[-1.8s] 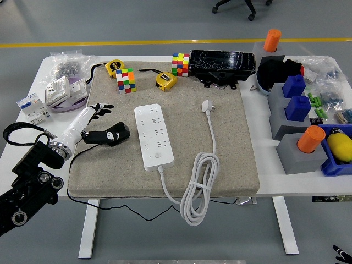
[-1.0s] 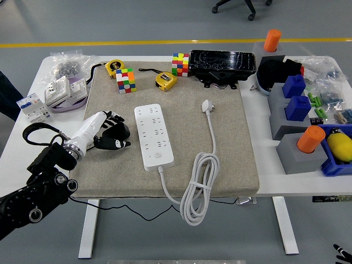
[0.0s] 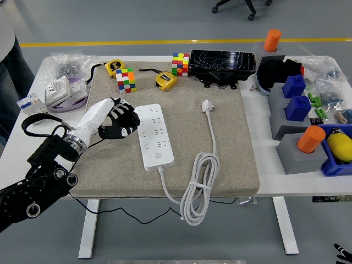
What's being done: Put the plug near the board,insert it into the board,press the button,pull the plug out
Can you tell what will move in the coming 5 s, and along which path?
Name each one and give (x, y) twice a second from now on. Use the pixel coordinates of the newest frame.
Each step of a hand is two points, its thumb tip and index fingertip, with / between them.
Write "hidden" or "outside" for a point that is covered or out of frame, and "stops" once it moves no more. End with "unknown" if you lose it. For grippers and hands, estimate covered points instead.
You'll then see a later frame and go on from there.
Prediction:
black power adapter plug: (127, 121) (133, 128) (134, 131) (133, 133) stops
left robot hand: (133, 129)/(134, 110) (138, 135)/(142, 116) (138, 139)/(142, 120) (138, 141)/(142, 122) (138, 141)/(142, 122) (137, 142)/(141, 123) (137, 143)/(142, 115) (133, 144)/(137, 115) (130, 145)/(133, 124) (131, 145)/(135, 126) (134, 143)/(137, 123)
human hand: outside outside (70, 59)/(82, 63) (108, 81)/(121, 85) (135, 97)/(148, 104) (137, 97)/(149, 104) (137, 96)/(149, 102) stops

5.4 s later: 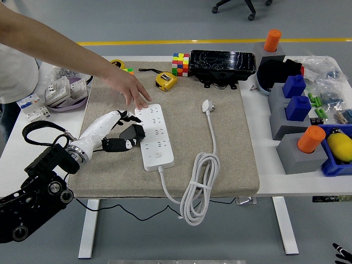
black power adapter plug: (132, 135) (132, 135) (133, 134) (136, 131) stops
left robot hand: (136, 141)/(141, 122) (127, 145)/(130, 127) (131, 146)/(133, 126) (139, 143)/(138, 121) (145, 142)/(143, 119) (143, 139)/(143, 119) (137, 141)/(139, 120) (138, 158)/(141, 127) (142, 166)/(150, 137) (146, 172)/(159, 146) (145, 175)/(158, 152)
right robot hand: (333, 244)/(335, 255) (333, 244)/(336, 255) (334, 244)/(336, 255) (334, 244)/(337, 255) (334, 244)/(337, 255) (334, 245)/(337, 256) (336, 245)/(339, 256) (337, 243)/(340, 254) (341, 243)/(344, 254) (344, 243)/(347, 254) (345, 242)/(348, 253)
human hand: (138, 95)/(151, 101) (138, 95)/(151, 101) (143, 98)/(157, 106) stops

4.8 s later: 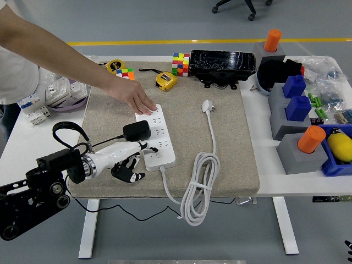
left robot hand: (145, 175)/(158, 151) (146, 175)/(158, 155) (147, 174)/(159, 155) (147, 172)/(159, 155) (147, 155)/(153, 143) (140, 131)/(144, 110) (143, 142)/(148, 122) (146, 169)/(157, 148) (147, 171)/(159, 151) (149, 172)/(160, 153) (148, 172)/(160, 154)

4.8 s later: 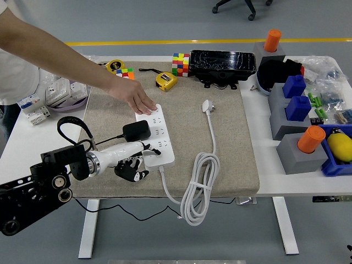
black power adapter plug: (136, 131) (136, 131) (136, 131) (136, 131) (136, 131) (136, 131) (136, 130) (133, 116) (113, 131) (113, 137) (112, 138)
left robot hand: (149, 172)/(161, 153) (148, 173)/(160, 154) (145, 154)/(155, 137) (141, 137)/(149, 119) (139, 130)/(141, 105) (142, 137)/(140, 111) (139, 138)/(141, 119) (135, 125)/(137, 104) (117, 139)/(117, 120) (112, 139)/(111, 109) (97, 112)/(87, 92)
human hand: (144, 98)/(156, 106) (144, 98)/(156, 106) (144, 98)/(156, 106) (144, 98)/(156, 106) (144, 98)/(156, 106) (144, 98)/(156, 106) (144, 98)/(156, 106) (144, 98)/(156, 106) (144, 98)/(157, 107) (144, 98)/(156, 106) (63, 36)/(70, 39)

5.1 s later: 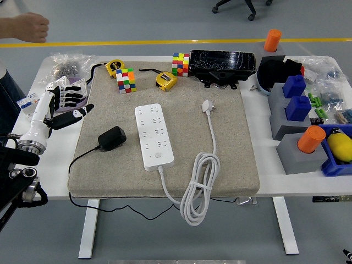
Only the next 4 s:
left robot hand: (93, 106)/(81, 89) (74, 96)/(66, 83) (64, 90)/(56, 78) (60, 88)/(52, 77) (64, 90)/(57, 79) (67, 90)/(59, 79) (69, 89)/(62, 78) (68, 85)/(61, 74) (71, 87)/(63, 76)
right robot hand: (343, 251)/(346, 262) (340, 248)/(343, 259) (341, 246)/(344, 257) (341, 246)/(344, 257) (342, 247)/(344, 258) (342, 244)/(345, 255) (342, 241)/(345, 252) (341, 238)/(344, 249) (342, 244)/(345, 255)

